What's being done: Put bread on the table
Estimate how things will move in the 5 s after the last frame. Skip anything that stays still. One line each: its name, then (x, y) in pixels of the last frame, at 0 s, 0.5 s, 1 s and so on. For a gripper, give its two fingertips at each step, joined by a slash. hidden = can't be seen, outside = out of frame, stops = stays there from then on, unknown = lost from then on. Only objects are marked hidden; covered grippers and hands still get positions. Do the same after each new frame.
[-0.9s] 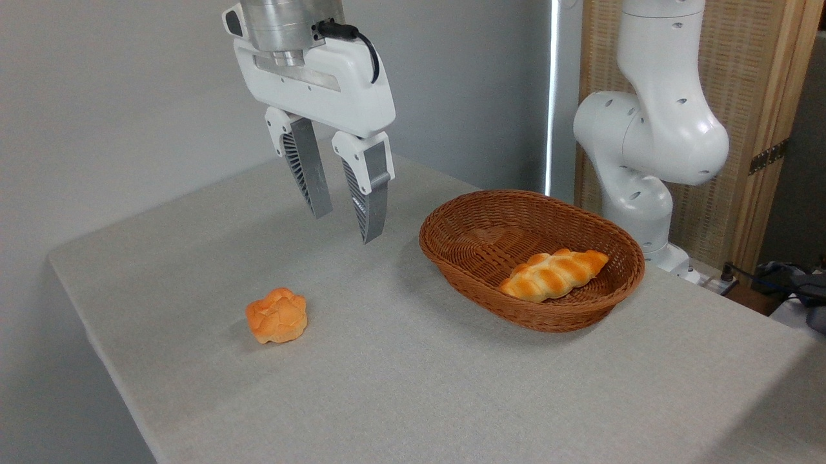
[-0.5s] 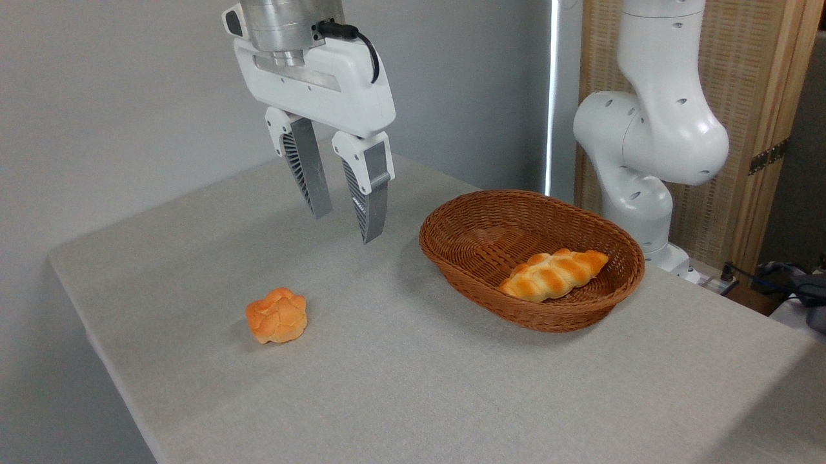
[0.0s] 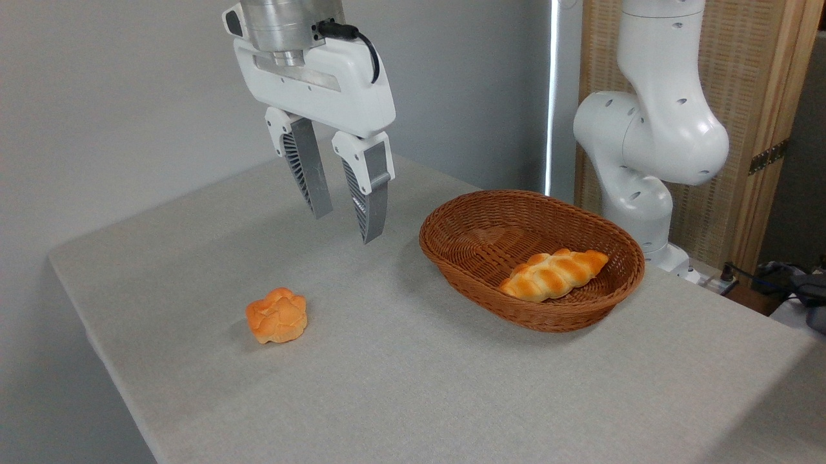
robot gripper: (323, 214)/(372, 238) (323, 214)/(372, 238) (347, 209)/(396, 232) (408, 195)/(453, 219) (467, 205)/(505, 230) (507, 228)/(544, 253) (527, 247)/(565, 273) (535, 257)/(567, 284) (539, 266)/(568, 291) (541, 268)/(565, 288) (543, 271)/(561, 286)

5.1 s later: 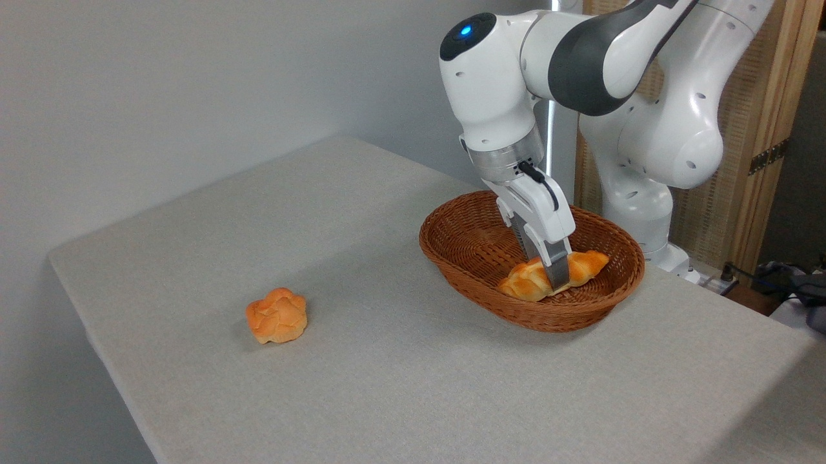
long croissant bread: (552, 276) (545, 245) (466, 215) (418, 261) (371, 307) (333, 346) (333, 353) stops
robot gripper: (543, 271)/(560, 285) (537, 238)/(555, 253) (461, 210)/(478, 226) (414, 256)/(430, 273) (368, 301)/(383, 320) (326, 331)/(342, 354) (304, 299)/(330, 330) (290, 241)/(329, 271) (291, 210)/(336, 238) (298, 209)/(342, 236) (306, 208)/(348, 235)

